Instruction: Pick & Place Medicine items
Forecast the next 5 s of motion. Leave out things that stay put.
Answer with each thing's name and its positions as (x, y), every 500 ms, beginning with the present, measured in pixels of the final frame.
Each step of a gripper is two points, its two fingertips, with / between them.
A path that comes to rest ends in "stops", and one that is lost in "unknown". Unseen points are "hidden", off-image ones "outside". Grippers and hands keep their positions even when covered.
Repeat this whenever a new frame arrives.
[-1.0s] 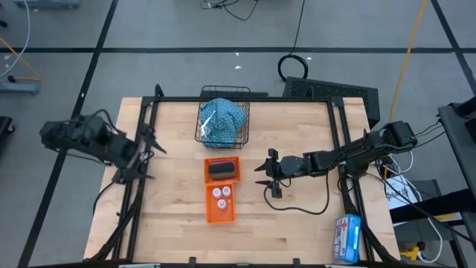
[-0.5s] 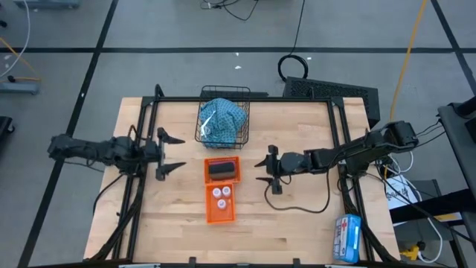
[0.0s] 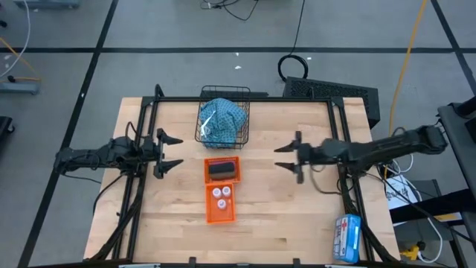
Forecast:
robot's right gripper: (273, 163)/(273, 152) (294, 160)/(293, 150) (295, 163)/(295, 152) stops

